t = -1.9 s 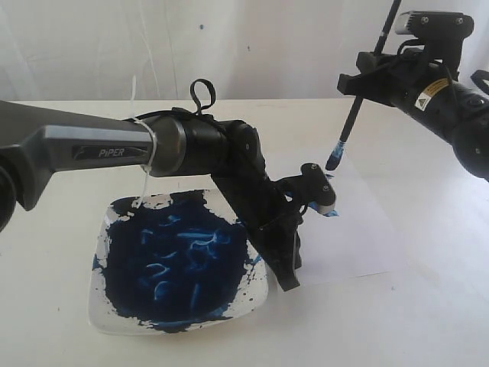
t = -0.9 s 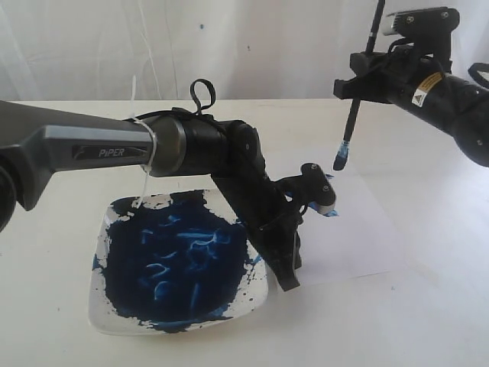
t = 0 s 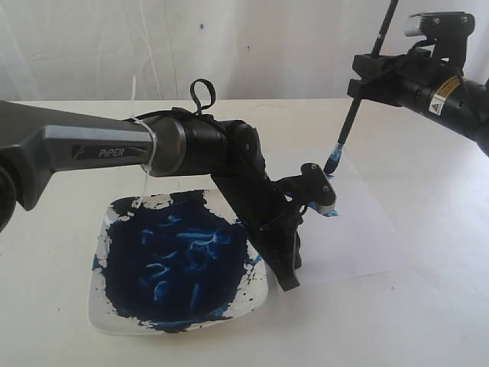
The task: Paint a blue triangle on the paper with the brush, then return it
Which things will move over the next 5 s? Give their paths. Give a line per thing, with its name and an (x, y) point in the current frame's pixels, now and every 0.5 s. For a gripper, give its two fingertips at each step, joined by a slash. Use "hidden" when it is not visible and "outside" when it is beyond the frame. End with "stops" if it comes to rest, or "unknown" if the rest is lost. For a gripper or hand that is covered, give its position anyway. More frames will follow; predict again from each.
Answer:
black paintbrush: (361, 86) (365, 88) (367, 89) (368, 92) (369, 92) (370, 92) (372, 94) (372, 97) (372, 97) (372, 99) (371, 102)
robot's right gripper: (356, 63)/(362, 62) (362, 62)/(368, 62) (365, 62)/(371, 62) (365, 66)/(371, 66) (367, 67)/(372, 67) (369, 64)/(375, 65) (370, 71)/(377, 72) (361, 79)/(367, 79) (361, 77)/(367, 77) (366, 80)/(372, 79) (360, 85)/(366, 85)

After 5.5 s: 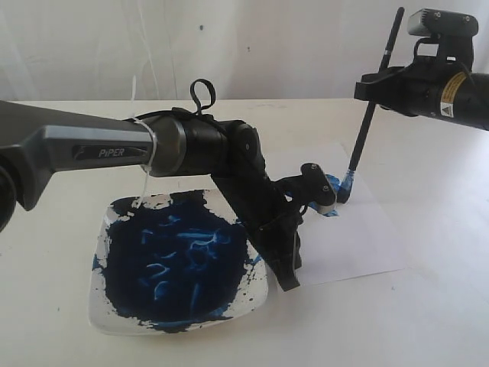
black paintbrush: (372, 106) (368, 113) (367, 110) (371, 95) (377, 80) (377, 52) (324, 52) (273, 85) (231, 131) (216, 177) (210, 204)
robot's left gripper: (286, 258)/(287, 260) (286, 258)/(287, 260) (286, 258)/(287, 260) (286, 258)/(287, 260) (287, 213)/(288, 216) (204, 142)/(205, 144) (49, 58)/(51, 61) outside outside outside outside
robot's right gripper: (364, 83)/(370, 83) (359, 91)/(365, 91) (357, 90)/(363, 90) (362, 67)/(368, 67) (370, 51)/(377, 51) outside outside (272, 7)/(277, 10) (245, 76)/(249, 81) (237, 138)/(240, 144) (230, 173)/(233, 178)

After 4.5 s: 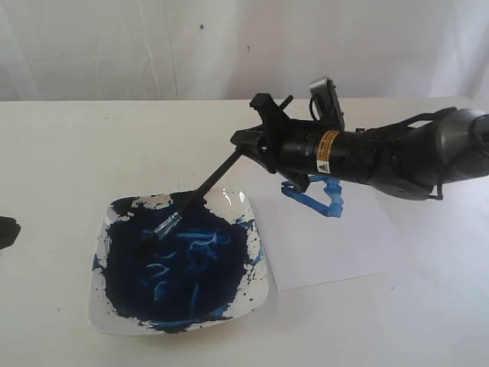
black paintbrush: (216, 177) (210, 204) (209, 222) (212, 227) (209, 230) (204, 231) stops
robot's right gripper: (237, 138)/(240, 144) (230, 173)/(233, 178) (234, 188)/(238, 193) (235, 191)/(239, 197) (233, 186)/(241, 202) (236, 173)/(242, 189) (256, 135)/(256, 146) (299, 105)/(299, 105) (427, 89)/(427, 89) stops

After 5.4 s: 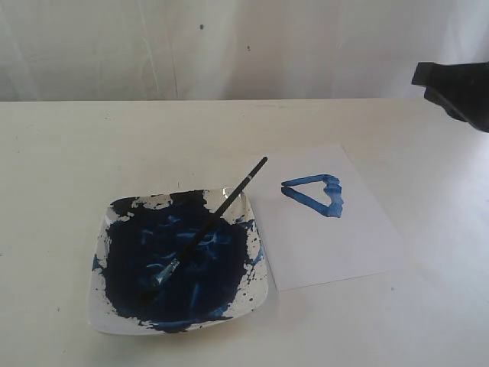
robot's right gripper: (430, 89)/(430, 89) (430, 89)/(430, 89) (430, 89)/(430, 89) (430, 90)/(430, 90) (430, 90)/(430, 90) (430, 90)/(430, 90) (430, 90)/(430, 90) (431, 89)/(431, 89) outside outside outside

